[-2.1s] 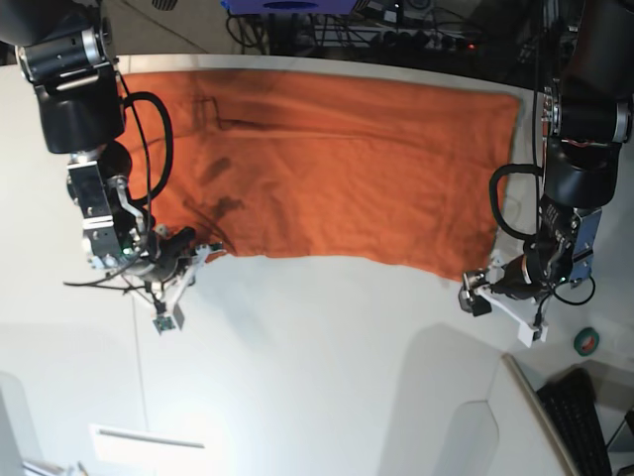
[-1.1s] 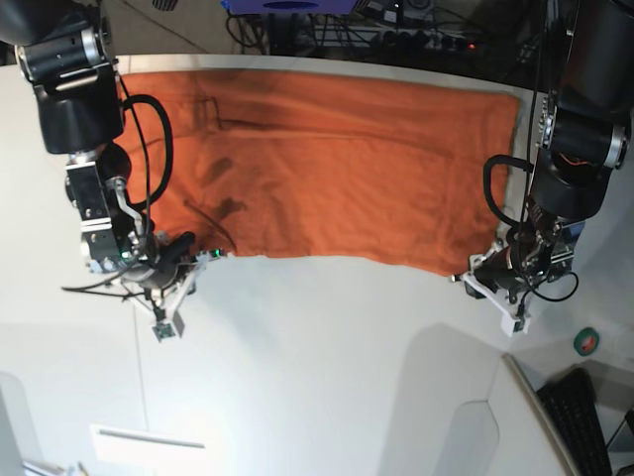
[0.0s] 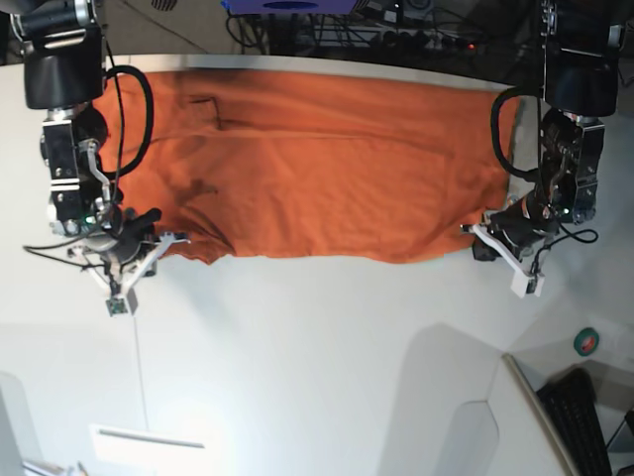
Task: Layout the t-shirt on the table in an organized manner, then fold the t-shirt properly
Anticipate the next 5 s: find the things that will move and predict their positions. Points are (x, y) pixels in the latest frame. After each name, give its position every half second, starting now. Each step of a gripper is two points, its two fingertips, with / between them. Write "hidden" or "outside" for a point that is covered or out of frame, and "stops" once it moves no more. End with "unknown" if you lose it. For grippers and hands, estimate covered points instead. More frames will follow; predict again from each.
orange t-shirt: (309, 166) (302, 163) (289, 153) (290, 145) (291, 138) (292, 132) (291, 131) (291, 131) (291, 132) (291, 134) (290, 138)
robot's left gripper: (478, 257)/(476, 257) (484, 248)/(482, 248) (510, 227)/(508, 227) (505, 204)/(504, 204) (510, 176)/(509, 175) (509, 174)/(507, 174) (507, 162)/(505, 162) (508, 158)/(503, 156) (522, 166)/(505, 163) (479, 157)/(479, 157) (467, 176)/(467, 176)
robot's right gripper: (150, 277)/(149, 277) (133, 267)/(132, 267) (107, 257)/(106, 257) (110, 210)/(109, 211) (109, 164)/(109, 164) (120, 135)/(119, 135) (120, 131)/(119, 131) (133, 127)/(104, 126) (88, 148)/(85, 148) (102, 148)/(102, 148) (94, 154)/(93, 154)

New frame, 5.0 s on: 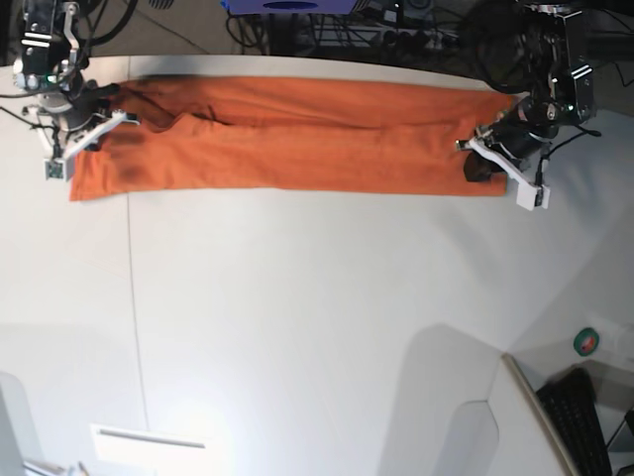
orange t-shirt: (290, 138) (289, 157) (288, 169) (288, 169) (289, 168) (300, 167) (310, 167) (297, 166) (287, 167) stops
robot's left gripper: (467, 176)/(467, 176) (445, 194)/(445, 194) (493, 227)/(493, 227) (541, 177)/(499, 188) (504, 182)/(473, 190) (526, 178)/(524, 179) (511, 180)/(508, 180) (399, 178)/(395, 176) (354, 180)/(351, 179) (351, 181)/(348, 180) (350, 170)/(346, 169)
robot's right gripper: (94, 154)/(93, 154) (99, 178)/(99, 177) (79, 191)/(78, 191) (75, 203)/(74, 202) (85, 194)/(84, 194) (85, 181)/(84, 181) stops

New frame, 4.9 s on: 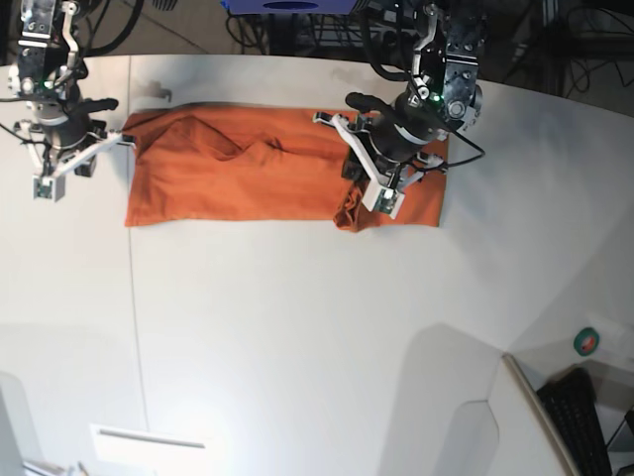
robot's left gripper: (349, 174)/(346, 172) (349, 174)/(346, 173) (343, 172)/(339, 171) (342, 174)/(311, 159) (383, 204)/(341, 191) (581, 106)/(580, 106) (594, 80)/(594, 80) stops
robot's right gripper: (85, 178)/(84, 178) (85, 178)/(84, 178) (85, 178)/(84, 178) (85, 178)/(84, 178) (83, 174)/(82, 174) (315, 188)/(293, 200) (335, 204)/(300, 219) (327, 209)/(293, 223) (311, 204)/(276, 215) (318, 199)/(290, 208) (315, 214)/(313, 215)

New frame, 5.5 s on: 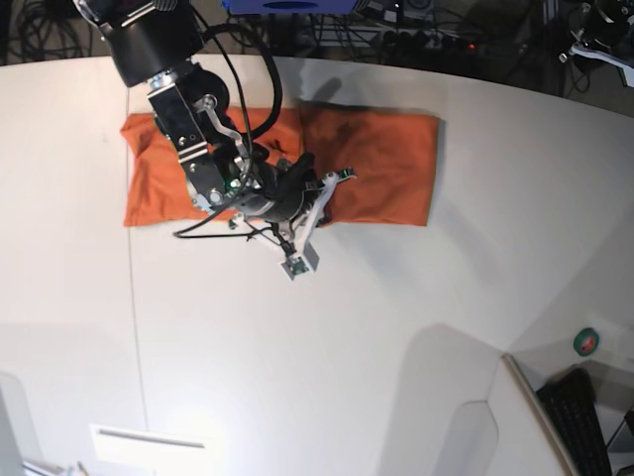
orange t-shirt: (282, 166) (282, 164) (282, 164) (282, 164) (282, 164) (282, 164) (282, 164) (262, 174) (273, 181) (299, 181) (309, 181)
robot's left gripper: (582, 69)/(582, 69) (584, 72)/(584, 72) (573, 94)/(573, 94) (530, 146)/(530, 146) (484, 165)/(484, 165) (479, 167)/(479, 167) (444, 169)/(444, 169) (394, 178)/(394, 178) (380, 186)/(380, 186) stops
robot's right gripper: (323, 223)/(321, 224) (318, 213)/(311, 215) (197, 242)/(170, 234) (99, 203)/(76, 181) (141, 191)/(115, 175) (176, 180)/(147, 168) (161, 177)/(151, 173) (145, 197)/(141, 195) (202, 217)/(198, 216) (286, 199)/(281, 198) (333, 204)/(329, 204)

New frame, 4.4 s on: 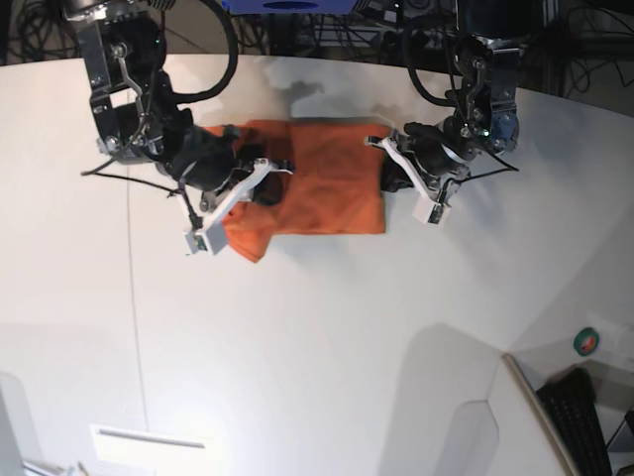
orange t-shirt: (297, 180) (308, 181) (312, 180) (313, 179) (314, 178) (316, 177) (315, 177) (316, 177) (319, 176) stops
robot's left gripper: (380, 185)/(380, 185) (380, 184)/(380, 184) (381, 184)/(381, 184) (417, 181)/(417, 181) (545, 123)/(545, 123) (550, 109)/(549, 109) (549, 109)/(549, 109) (548, 110)/(548, 110) (547, 117)/(547, 117) (514, 131)/(514, 131) (485, 188)/(434, 171)
robot's right gripper: (271, 205)/(267, 205) (324, 208)/(320, 208) (344, 203)/(339, 204) (347, 189)/(342, 189) (375, 206)/(339, 208) (449, 208)/(421, 222) (330, 149)/(329, 149) (345, 159)/(345, 159) (384, 152)/(384, 152) (387, 171)/(386, 171) (287, 203)/(286, 203)

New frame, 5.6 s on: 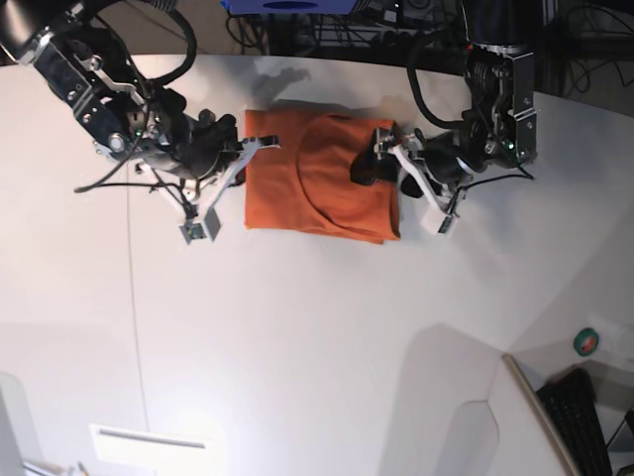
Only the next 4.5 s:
orange t-shirt: (321, 175) (302, 168) (282, 161) (275, 158) (271, 157) (271, 159) stops
robot's left gripper: (399, 189)/(355, 176) (339, 201)/(334, 195) (286, 208)/(286, 200) (269, 202)/(271, 193) (266, 206)/(269, 192) (261, 255)/(265, 202) (276, 294)/(259, 248) (443, 195)/(443, 195) (403, 46)/(402, 46) outside
robot's right gripper: (238, 185)/(238, 185) (155, 197)/(154, 197) (126, 181)/(125, 181) (129, 172)/(129, 172) (125, 161)/(124, 161) (132, 170)/(131, 170) (127, 173)/(126, 173) (77, 195)/(76, 195) (71, 94)/(70, 94) outside

